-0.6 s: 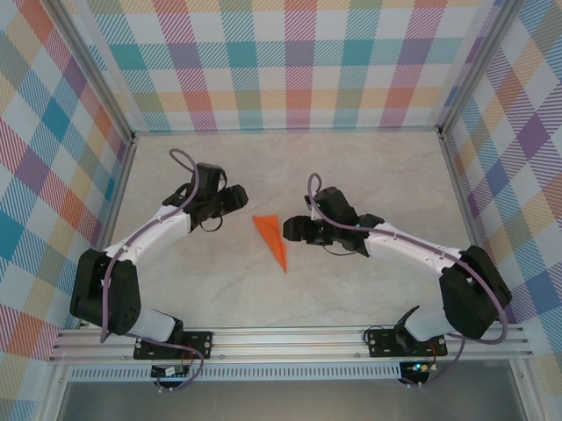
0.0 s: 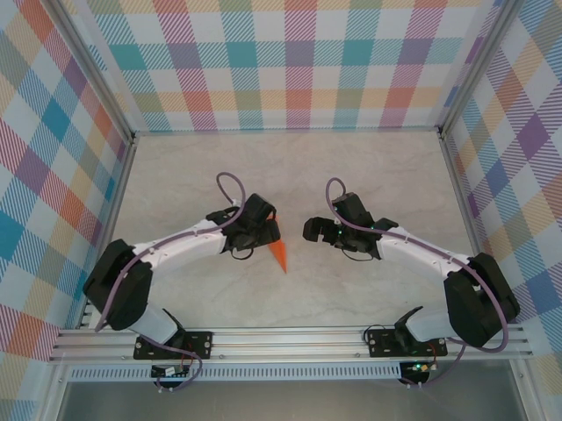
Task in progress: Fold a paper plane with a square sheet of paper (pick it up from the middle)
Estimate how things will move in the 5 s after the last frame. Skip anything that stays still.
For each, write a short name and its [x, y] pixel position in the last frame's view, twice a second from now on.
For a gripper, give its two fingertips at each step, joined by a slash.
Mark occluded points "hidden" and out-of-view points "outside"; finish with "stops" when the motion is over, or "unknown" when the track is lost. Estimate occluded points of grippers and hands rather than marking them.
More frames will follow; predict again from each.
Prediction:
orange paper plane: [272, 237] [272, 236] [283, 231] [303, 232] [307, 243] [306, 242] [304, 242] [303, 241] [301, 239] [300, 238] [295, 214]
robot's left gripper: [251, 239]/[272, 233] [263, 238]/[270, 236] [271, 226]/[271, 226] [295, 227]/[295, 227] [296, 238]/[296, 238] [295, 238]/[295, 238] [294, 238]/[294, 238] [281, 238]/[287, 236] [244, 243]/[255, 238] [242, 245]/[253, 241] [235, 242]/[249, 236]
robot's right gripper: [307, 232]/[334, 238] [308, 235]/[336, 241] [313, 232]/[340, 239] [320, 226]/[343, 233] [312, 244]/[327, 247] [304, 249]/[318, 250] [300, 252]/[313, 252] [307, 248]/[308, 248] [304, 248]/[307, 247] [302, 249]/[306, 249] [296, 228]/[298, 228]

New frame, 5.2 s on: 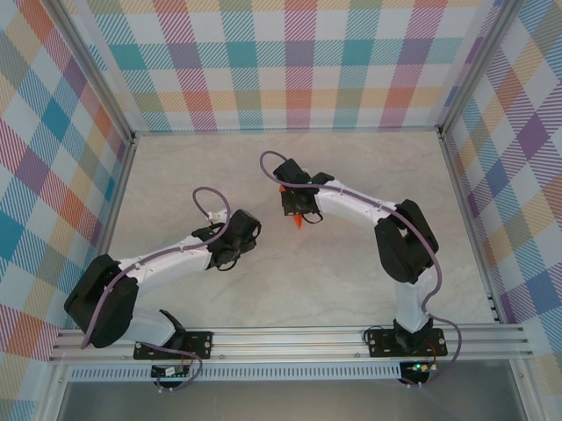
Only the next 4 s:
orange paper plane: [292, 198] [287, 186] stops
robot's left gripper: [228, 244]/[245, 237] [217, 247]/[241, 236] [213, 248]/[239, 237] [192, 230]/[222, 217] [156, 227]/[187, 214] [169, 225]/[200, 220] [178, 216]/[208, 214] [178, 207]/[207, 204] [182, 207]/[211, 206]
robot's right gripper: [295, 205]/[297, 205] [289, 193]/[292, 193] [285, 199]/[290, 198] [293, 173]/[318, 172] [369, 198]/[402, 203] [384, 210]/[415, 216] [373, 200]/[404, 202] stops

